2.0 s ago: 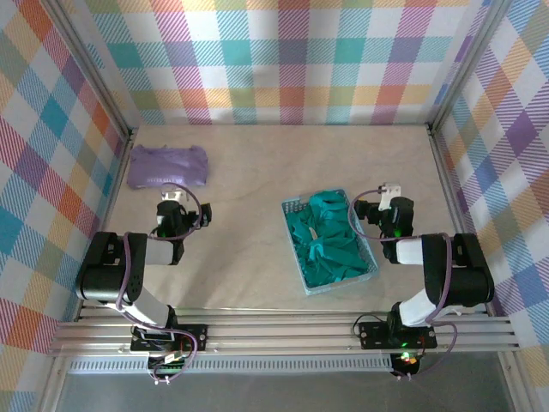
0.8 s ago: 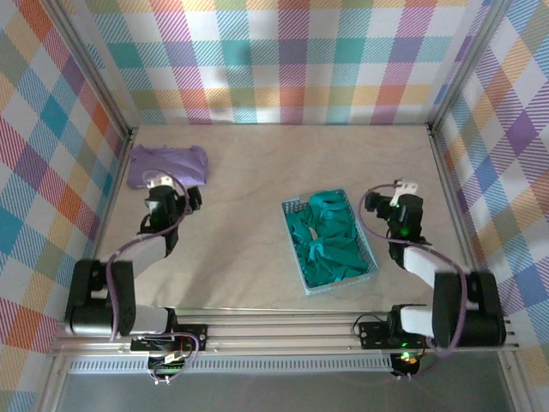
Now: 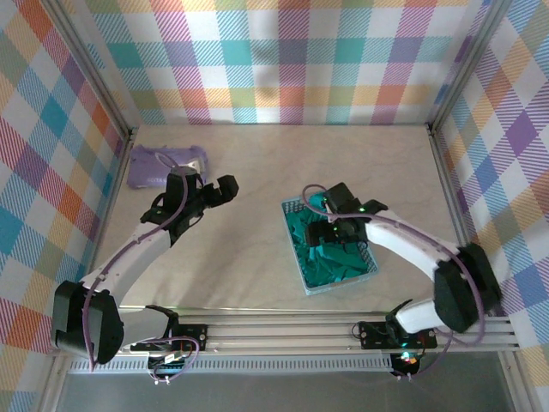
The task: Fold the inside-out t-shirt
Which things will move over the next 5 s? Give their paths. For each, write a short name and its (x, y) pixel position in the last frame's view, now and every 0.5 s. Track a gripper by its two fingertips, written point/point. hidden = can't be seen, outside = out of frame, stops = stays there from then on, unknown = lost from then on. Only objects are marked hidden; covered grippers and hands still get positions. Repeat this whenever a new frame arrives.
teal t-shirt: (327, 240) (322, 223) (259, 212) (244, 220) (243, 225) (240, 222) stops
light blue plastic basket: (329, 242) (329, 241) (329, 241) (329, 241) (329, 241) (341, 228) (363, 203) (380, 188) (407, 168) (422, 150) (422, 153)
robot's left gripper: (206, 191)/(232, 182) (192, 197)/(220, 186) (146, 208)/(168, 185) (168, 218)/(189, 198) (252, 244)/(279, 250) (249, 235)/(254, 236) (242, 217)/(248, 216) (240, 210)/(254, 209) (236, 211)/(251, 209) (230, 211)/(246, 209) (188, 206)/(214, 198)
robot's right gripper: (312, 238)/(341, 235) (324, 203)/(324, 203) (240, 168)/(240, 167) (229, 198)/(251, 190) (331, 205)/(361, 202) (353, 202)/(363, 202) (400, 154)/(415, 152) (325, 177)/(350, 178) (367, 165)/(368, 165) (386, 148)/(390, 147) (373, 144)/(397, 137)

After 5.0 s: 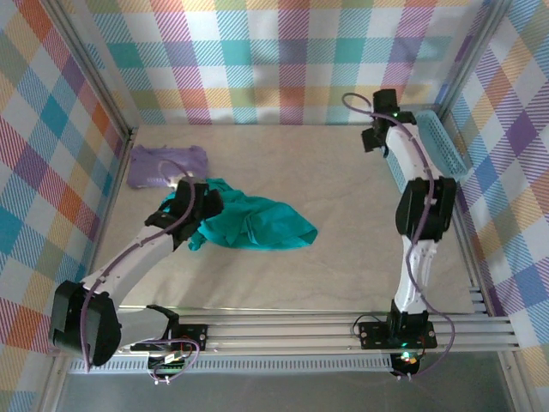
teal t-shirt: (238, 218) (238, 218) (238, 218) (238, 216) (233, 214) (229, 214) (228, 214) (227, 214) (271, 210) (285, 218) (287, 222)
robot's left gripper: (187, 206)/(213, 197) (186, 215)/(207, 204) (233, 216)/(254, 218) (248, 213)/(249, 213) (242, 164)/(242, 164) (244, 174)/(244, 174) (245, 175)/(245, 175) (241, 181)/(241, 181) (258, 178)/(259, 178) (244, 230)/(261, 230) (245, 224)/(259, 221)
robot's right gripper: (372, 144)/(396, 137) (265, 226)/(282, 215) (303, 222)/(320, 219) (310, 220)/(310, 220) (301, 187)/(310, 186) (286, 240)/(303, 238) (274, 249)/(287, 245) (282, 235)/(282, 235) (336, 164)/(336, 164) (345, 209)/(345, 209) (354, 226)/(354, 226)

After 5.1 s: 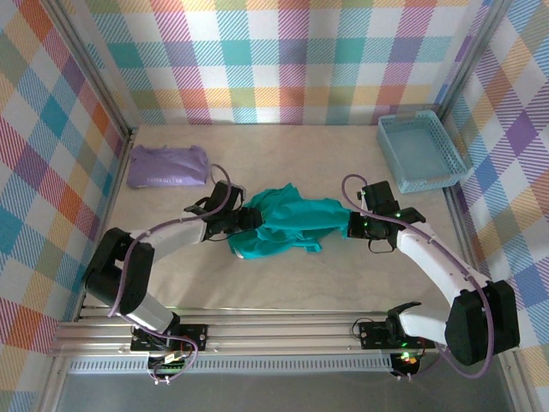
teal t-shirt: (287, 222) (290, 202) (284, 161) (290, 185) (274, 86) (289, 167) (291, 195) (292, 196) (292, 196) (290, 194) (289, 190)
robot's left gripper: (248, 223)/(259, 220) (241, 160)/(241, 160) (186, 114)/(186, 114) (201, 130)/(201, 130) (178, 33)/(179, 33) (233, 207)/(234, 207) (261, 234)/(279, 242) (304, 255)/(313, 271) (310, 255)/(315, 263) (309, 253)/(309, 253) (302, 203)/(302, 203)
robot's right gripper: (354, 226)/(354, 226) (365, 140)/(365, 140) (379, 95)/(379, 95) (358, 119)/(358, 119) (367, 26)/(367, 26) (358, 182)/(358, 182) (349, 217)/(360, 219) (354, 208)/(367, 210) (354, 207)/(368, 209) (352, 213)/(365, 215) (298, 256)/(307, 248)

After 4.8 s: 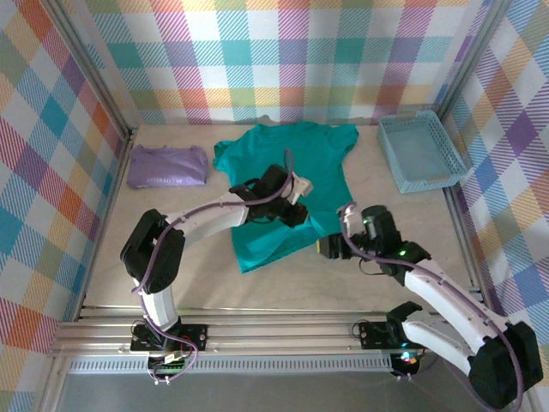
teal t-shirt: (288, 191) (289, 188) (293, 189) (297, 190) (300, 190) (301, 189) (297, 195) (301, 198) (300, 198) (293, 203) (285, 210)
robot's left gripper: (305, 217)/(306, 217) (302, 193)/(302, 193) (310, 187)/(310, 187) (315, 189)/(315, 189) (318, 186)/(318, 187) (328, 184)/(328, 184) (332, 170)/(332, 170) (314, 170)/(314, 170) (306, 175)/(306, 175) (297, 158)/(298, 158) (250, 132)/(250, 132)
robot's right gripper: (319, 242)/(331, 238) (289, 239)/(297, 233) (304, 214)/(312, 210) (305, 206)/(313, 202) (291, 197)/(301, 194) (285, 197)/(299, 191) (286, 191)/(304, 183) (298, 205)/(314, 196) (300, 199)/(317, 194) (307, 202)/(316, 201) (303, 208)/(303, 208)

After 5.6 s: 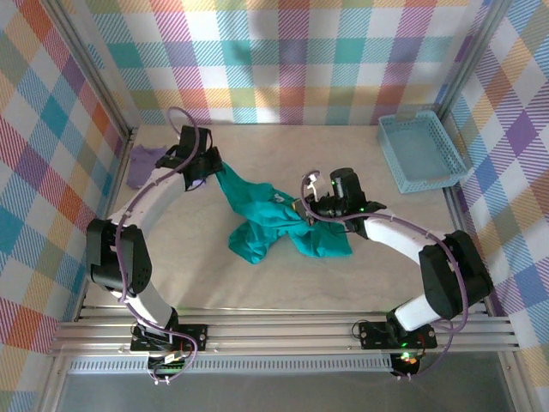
teal t-shirt: (276, 218) (284, 194) (287, 197) (288, 203) (289, 204) (289, 211) (289, 215) (293, 185) (285, 196) (282, 187) (267, 229)
robot's left gripper: (213, 162)/(213, 162) (220, 194)/(221, 194) (217, 208)/(232, 201) (260, 194)/(265, 192) (235, 203)/(239, 202) (243, 199)/(259, 196) (282, 204)/(289, 205) (245, 152)/(245, 152) (240, 144)/(240, 144) (216, 141)/(216, 141) (232, 178)/(232, 178)
robot's right gripper: (294, 204)/(294, 204) (299, 149)/(299, 149) (300, 158)/(300, 158) (296, 162)/(296, 162) (309, 149)/(309, 149) (305, 191)/(305, 191) (307, 197)/(307, 197) (331, 159)/(331, 159) (331, 171)/(331, 171) (324, 178)/(324, 178) (280, 249)/(286, 238)

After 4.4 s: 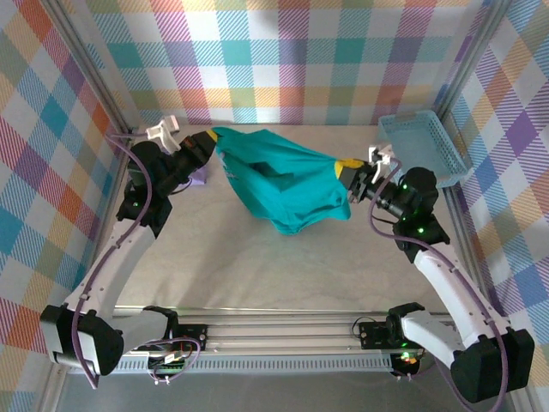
teal t-shirt: (285, 179) (270, 221) (267, 229) (274, 218) (282, 222) (289, 229) (288, 229) (288, 227) (288, 228) (295, 219) (308, 202)
robot's left gripper: (213, 133)/(213, 133) (232, 174)/(232, 174) (230, 180)/(230, 180) (230, 177)/(230, 177) (233, 159)/(236, 158) (233, 224)/(248, 221) (213, 232)/(227, 227) (235, 210)/(236, 210) (244, 199)/(244, 199) (244, 202)/(244, 202) (303, 198)/(303, 198)
robot's right gripper: (337, 163)/(337, 163) (279, 258)/(284, 249) (268, 213)/(279, 206) (290, 180)/(290, 180) (288, 181)/(288, 181) (289, 194)/(289, 194) (290, 193)/(290, 193) (313, 191)/(317, 191) (280, 215)/(295, 202) (284, 189)/(284, 189) (324, 105)/(324, 105)

